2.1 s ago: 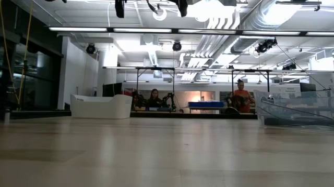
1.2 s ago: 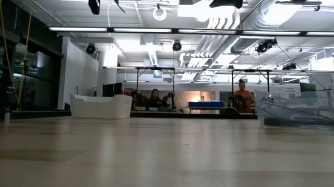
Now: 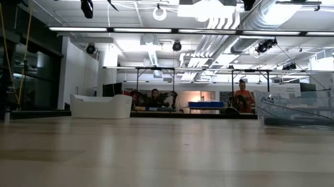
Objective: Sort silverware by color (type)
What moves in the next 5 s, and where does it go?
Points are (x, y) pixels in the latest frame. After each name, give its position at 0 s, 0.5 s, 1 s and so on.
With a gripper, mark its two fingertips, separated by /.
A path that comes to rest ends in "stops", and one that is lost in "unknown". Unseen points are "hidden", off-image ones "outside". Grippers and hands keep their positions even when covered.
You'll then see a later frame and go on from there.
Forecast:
metal fork: (110, 2) (116, 13) (115, 51) (103, 88) hidden hidden hidden hidden hidden hidden hidden
robot's left gripper: outside (120, 4)/(120, 4) (118, 52)/(118, 52) (108, 88)/(108, 88) (104, 104)/(104, 104) (102, 109)/(102, 110) (103, 95)/(105, 97) (130, 38)/(134, 32) outside outside outside
robot's right gripper: outside outside outside outside/(220, 3) outside/(216, 11) (215, 0)/(216, 12) (215, 0)/(215, 12) outside/(215, 11) outside/(213, 2) outside outside

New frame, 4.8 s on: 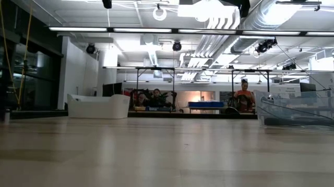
robot's right gripper: outside outside outside outside outside outside outside outside outside outside outside/(213, 2)

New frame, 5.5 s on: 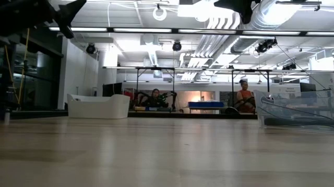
robot's left gripper: outside (90, 16)/(86, 9) (82, 42)/(82, 42) (78, 52)/(78, 52) stops
robot's right gripper: outside/(214, 4) outside/(215, 8) outside/(215, 9) outside/(220, 8) (250, 1)/(250, 2) (256, 23)/(256, 23) (259, 60)/(259, 60) (261, 63)/(261, 63) stops

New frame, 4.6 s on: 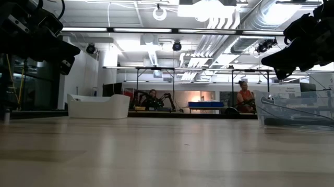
robot's left gripper: (79, 52)/(78, 52) (79, 52)/(78, 52) (77, 26)/(76, 25) (78, 27)/(78, 27) (78, 31)/(78, 31) stops
robot's right gripper: (261, 63)/(261, 63) (261, 63)/(261, 63) (261, 63)/(261, 63) (261, 63)/(261, 63) (261, 63)/(261, 63) (261, 63)/(261, 63) (261, 63)/(261, 63) (261, 63)/(261, 63) (262, 45)/(262, 45) stops

